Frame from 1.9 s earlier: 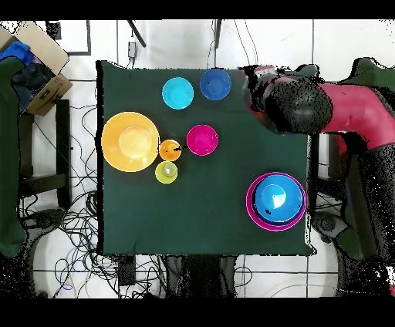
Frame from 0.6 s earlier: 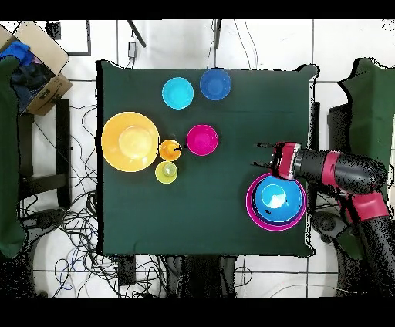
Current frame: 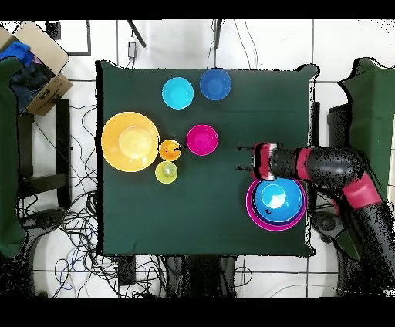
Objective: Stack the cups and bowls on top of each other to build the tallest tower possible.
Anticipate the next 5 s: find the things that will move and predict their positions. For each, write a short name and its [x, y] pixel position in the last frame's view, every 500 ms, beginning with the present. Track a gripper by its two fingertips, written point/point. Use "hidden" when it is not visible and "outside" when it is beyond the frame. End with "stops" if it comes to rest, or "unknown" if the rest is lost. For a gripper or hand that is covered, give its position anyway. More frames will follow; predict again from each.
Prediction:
gripper: [241, 165]/[242, 152] [225, 166]/[221, 153] [227, 173]/[223, 161] [241, 174]/[240, 161] [241, 171]/[242, 158] [217, 178]/[218, 165] [206, 184]/[206, 172] [189, 194]/[186, 184] [198, 196]/[195, 185] [218, 197]/[216, 186] [230, 194]/[229, 183]

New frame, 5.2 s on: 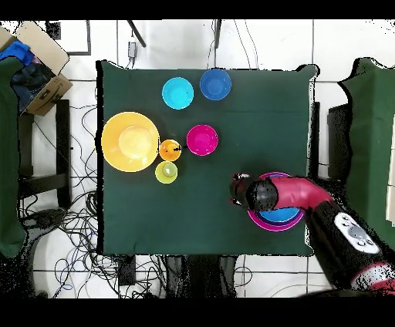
gripper: [234, 192]/[235, 181] [241, 192]/[244, 181] [229, 200]/[227, 189] [221, 196]/[218, 185] [219, 185]/[217, 173] [202, 171]/[200, 160] [195, 168]/[193, 157] [199, 167]/[197, 157] [216, 165]/[215, 153] [223, 161]/[223, 148] [236, 163]/[236, 150]

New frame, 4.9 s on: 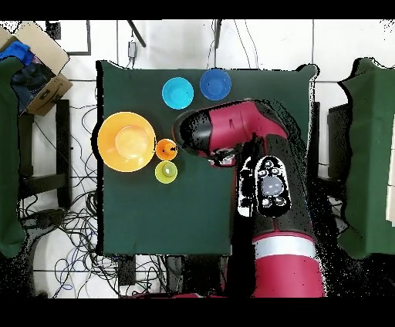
gripper: [234, 162]/[234, 149] [234, 162]/[234, 150] [223, 162]/[224, 151] [219, 163]/[219, 152] [219, 163]/[219, 152] [204, 145]/[206, 134] [192, 127]/[195, 116] [188, 125]/[191, 113] [187, 126]/[190, 114] [189, 128]/[191, 117] [192, 132]/[194, 121]

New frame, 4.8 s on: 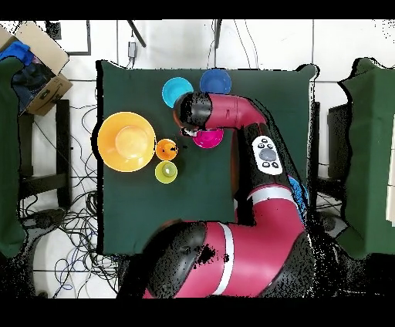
small magenta bowl: [207, 133] [208, 133] [209, 133] [215, 135] [222, 138] [223, 141] stops
gripper: [191, 131]/[193, 120] [192, 132]/[193, 121] [193, 132]/[195, 121] [198, 130]/[200, 119] [209, 129]/[210, 117] [214, 126]/[215, 115] [210, 125]/[212, 114] [219, 124]/[223, 113] [233, 128]/[238, 117] [227, 136]/[229, 125] [227, 139]/[229, 128]

